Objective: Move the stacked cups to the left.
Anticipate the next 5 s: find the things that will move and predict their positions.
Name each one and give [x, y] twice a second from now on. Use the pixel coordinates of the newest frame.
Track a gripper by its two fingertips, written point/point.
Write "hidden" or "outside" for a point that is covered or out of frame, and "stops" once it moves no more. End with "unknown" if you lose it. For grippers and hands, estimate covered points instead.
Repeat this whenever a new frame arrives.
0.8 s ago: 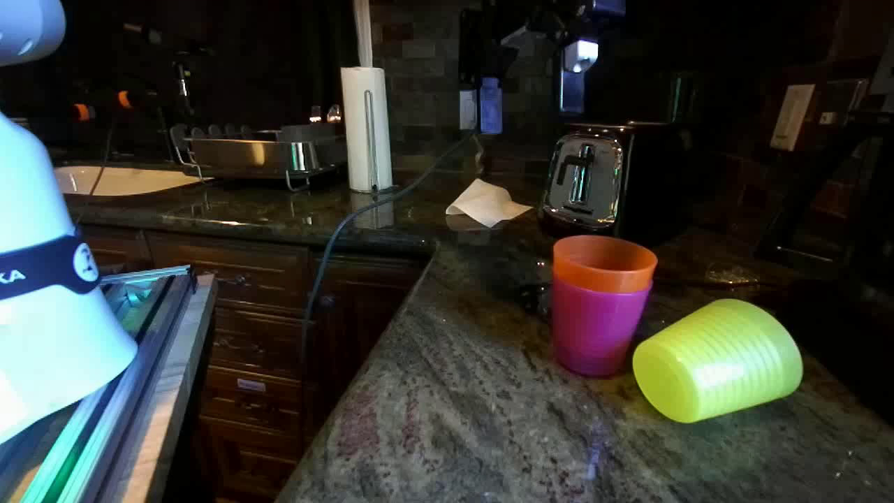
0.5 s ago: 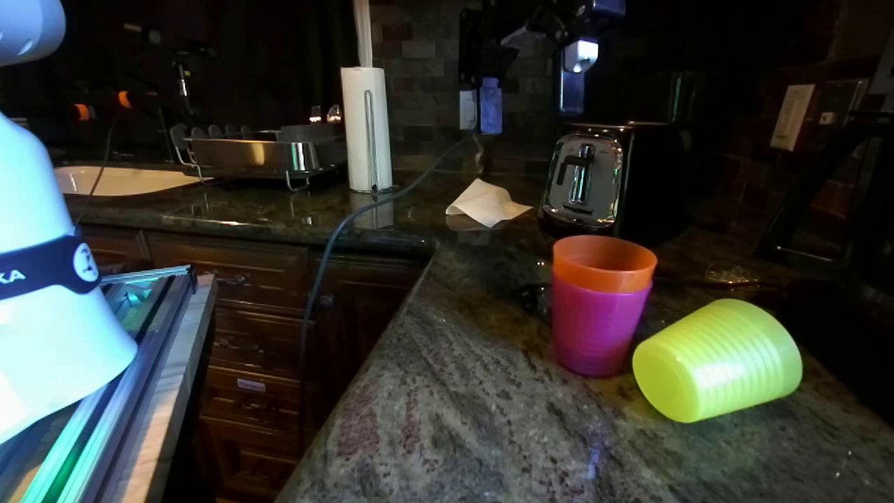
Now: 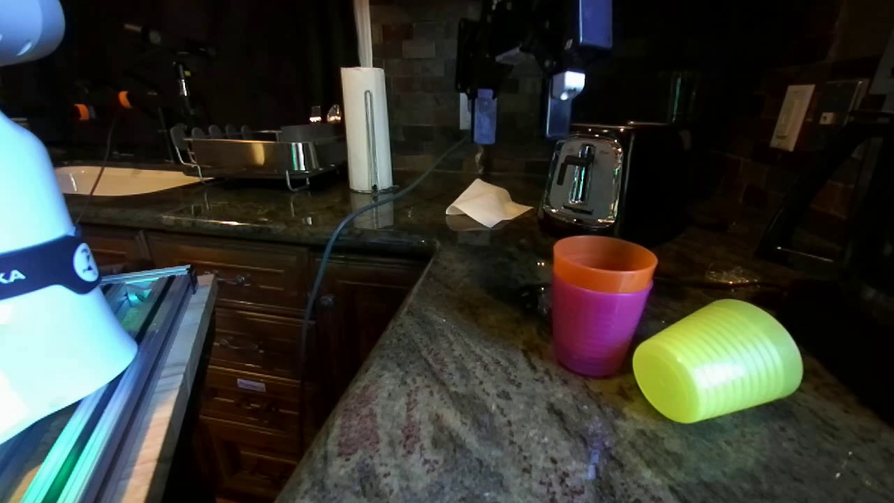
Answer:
stacked orange and magenta cups: [602, 303] [602, 303] [602, 303] [601, 304] [583, 290] [549, 190] [464, 119] [412, 105] [388, 104] [347, 126] [304, 149]
gripper: [555, 142]/[486, 147] [555, 219]/[498, 194] [582, 252]/[520, 221] [572, 285]/[542, 269] [552, 276]/[547, 273] [527, 188]/[520, 188] [437, 121]/[431, 123] [387, 100]/[382, 102] [371, 99]/[366, 100] [328, 123]/[323, 123] [283, 142]/[279, 142]

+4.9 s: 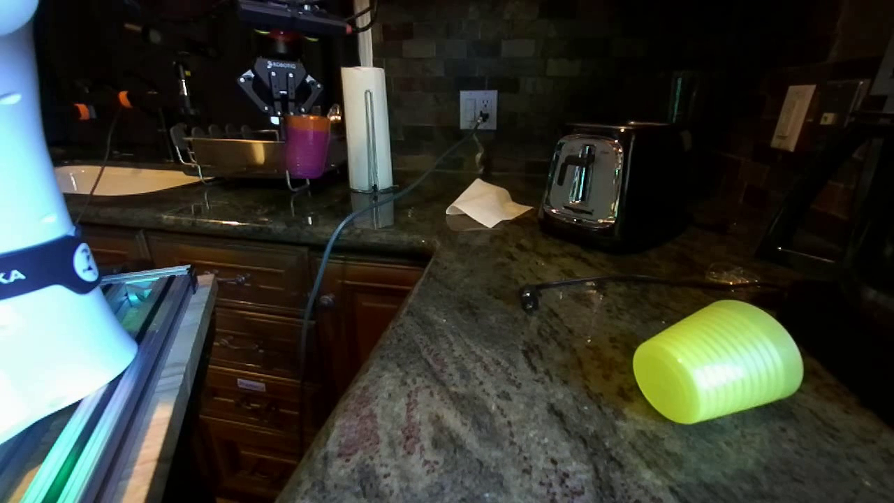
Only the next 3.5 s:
stacked orange and magenta cups: [307, 147] [296, 156] [284, 166] [280, 173] stops
gripper: [290, 138]/[286, 138] [267, 152]/[263, 152] [256, 164]/[254, 164] [276, 167]/[275, 168] [282, 171]/[279, 172] [287, 144]/[273, 151] [316, 98]/[282, 103] [305, 95]/[243, 93]

